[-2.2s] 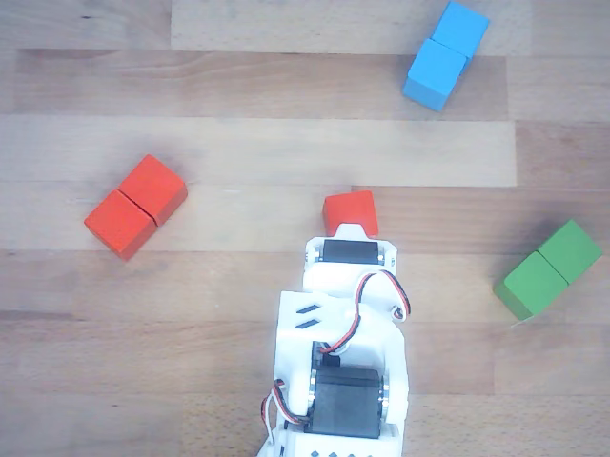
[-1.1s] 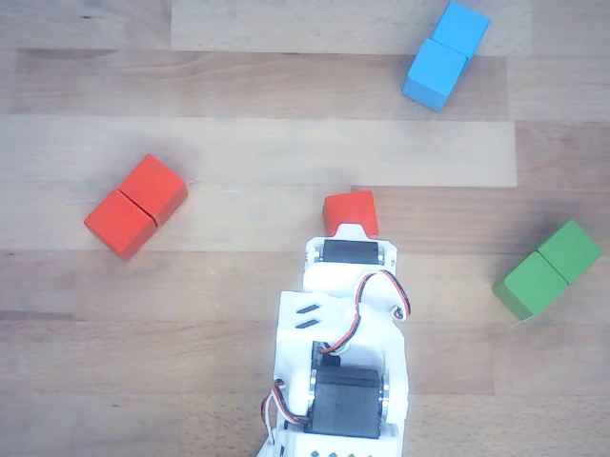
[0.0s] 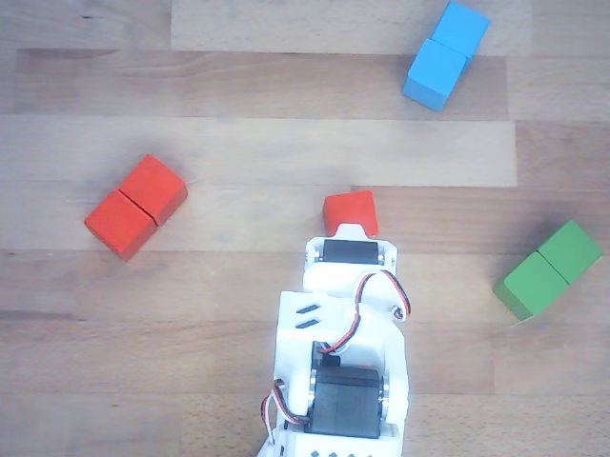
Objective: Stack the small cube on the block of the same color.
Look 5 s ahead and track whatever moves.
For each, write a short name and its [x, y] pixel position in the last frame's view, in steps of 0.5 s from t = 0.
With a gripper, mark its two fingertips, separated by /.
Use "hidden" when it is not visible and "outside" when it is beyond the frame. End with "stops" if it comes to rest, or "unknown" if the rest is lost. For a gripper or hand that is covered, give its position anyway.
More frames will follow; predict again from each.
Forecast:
white robot gripper: [350, 231]/[350, 247] [350, 231]/[350, 247] [351, 228]/[350, 243] [353, 219]/[352, 235] [359, 194]/[358, 210] [363, 165]/[362, 182] [364, 174]/[361, 200] [361, 170]/[358, 220] [342, 171]/[344, 230] [344, 173]/[347, 234] [352, 174]/[355, 237]

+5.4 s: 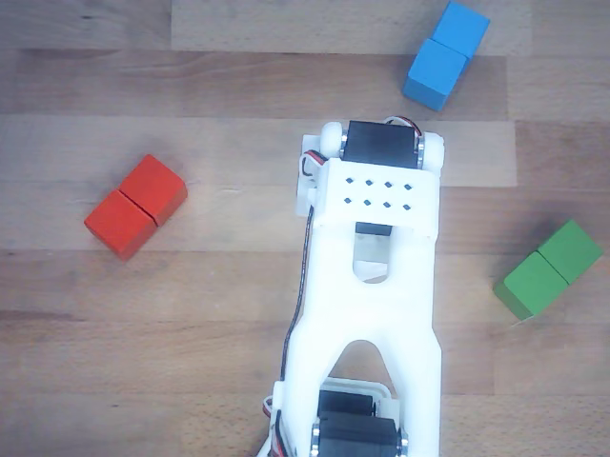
white robot gripper: [358, 175]/[361, 239] [353, 178]/[357, 241] [350, 190]/[356, 240] [351, 191]/[359, 239] [353, 189]/[361, 237] [332, 185]/[345, 233] [213, 178]/[239, 223] [109, 183]/[146, 223] [88, 192]/[126, 229] [104, 168]/[139, 206] [112, 163]/[147, 201]

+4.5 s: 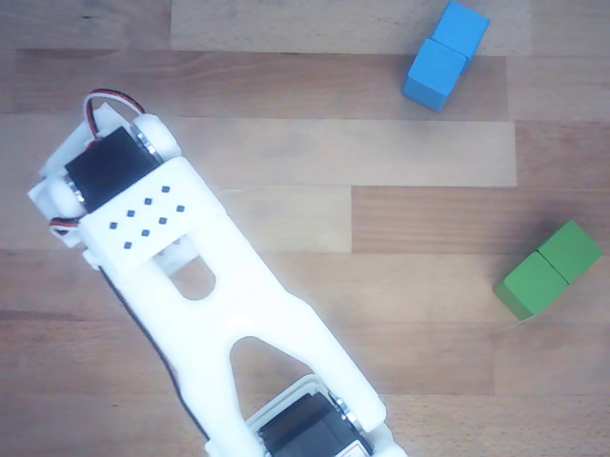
white robot gripper: [104, 168]/[139, 206] [112, 163]/[147, 201] [117, 169]/[150, 206] [119, 173]/[152, 209] [112, 166]/[152, 209] [98, 152]/[151, 208] [92, 143]/[148, 205] [139, 101]/[188, 181] [304, 114]/[322, 202] [339, 202]/[342, 235] [356, 213]/[354, 238]

